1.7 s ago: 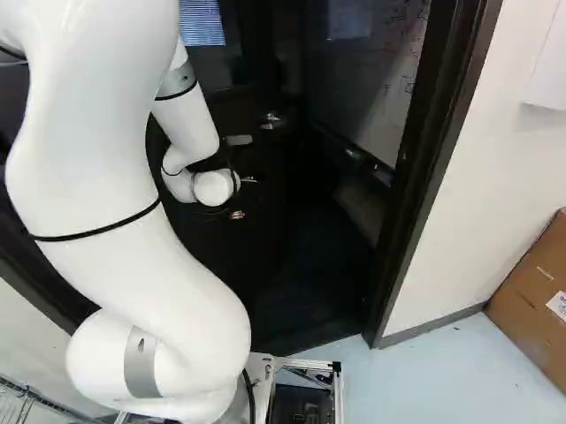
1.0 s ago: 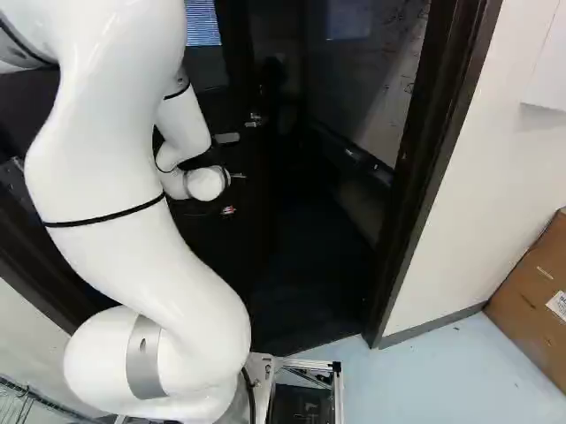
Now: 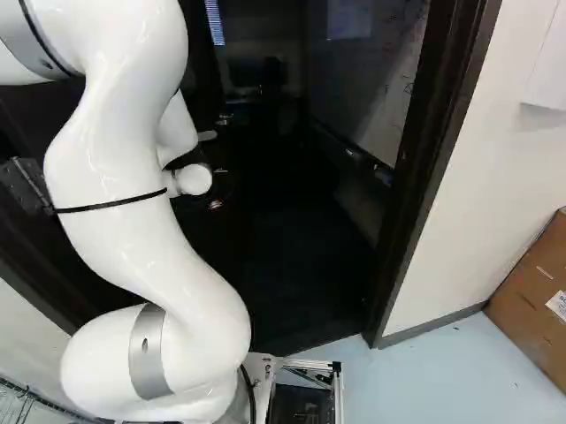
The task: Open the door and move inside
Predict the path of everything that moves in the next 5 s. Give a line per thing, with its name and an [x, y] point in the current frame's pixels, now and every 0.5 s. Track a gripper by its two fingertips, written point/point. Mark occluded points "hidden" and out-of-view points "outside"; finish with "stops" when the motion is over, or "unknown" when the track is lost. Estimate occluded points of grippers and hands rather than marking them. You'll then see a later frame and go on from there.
dark door with metal handle: [142, 160] [136, 161] [129, 161] [121, 163] [114, 166] [107, 170] [101, 174] [97, 178] stops
black robot gripper: [209, 148]/[223, 151] [201, 147]/[214, 150] [192, 146]/[206, 150] [183, 145]/[197, 149] [173, 146]/[186, 149] [164, 147]/[177, 151] [157, 149]/[171, 152] [164, 148]/[177, 152] [176, 148]/[189, 151] [183, 147]/[196, 151] [191, 146]/[205, 150]

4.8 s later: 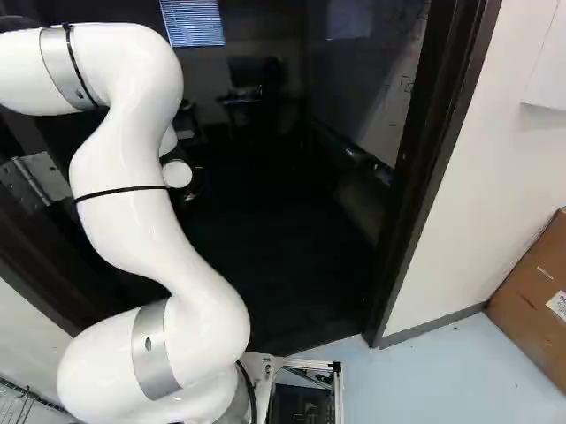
dark door with metal handle: [96, 179] [96, 179] [96, 179] [96, 179] [96, 179] [96, 179] [96, 179] [94, 180] [93, 182] [96, 187] [97, 192]
black robot gripper: [186, 147]/[199, 150] [200, 146]/[214, 150] [214, 146]/[229, 149] [230, 154]/[246, 158] [246, 168]/[264, 173] [257, 181]/[277, 188] [262, 189]/[283, 197] stops

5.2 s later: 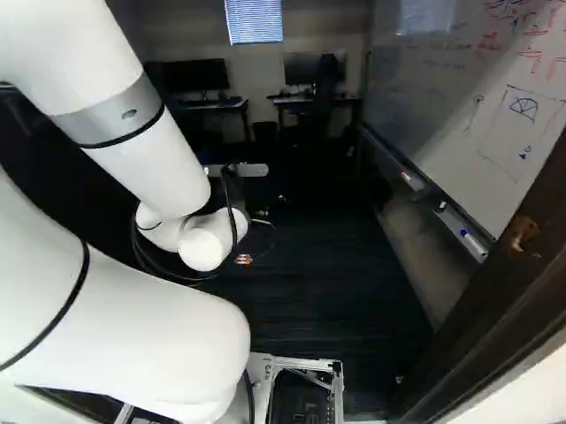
dark door with metal handle: [97, 194] [97, 202] [91, 211] [80, 223] [68, 238] [56, 257] [41, 278] [32, 291] hidden hidden hidden

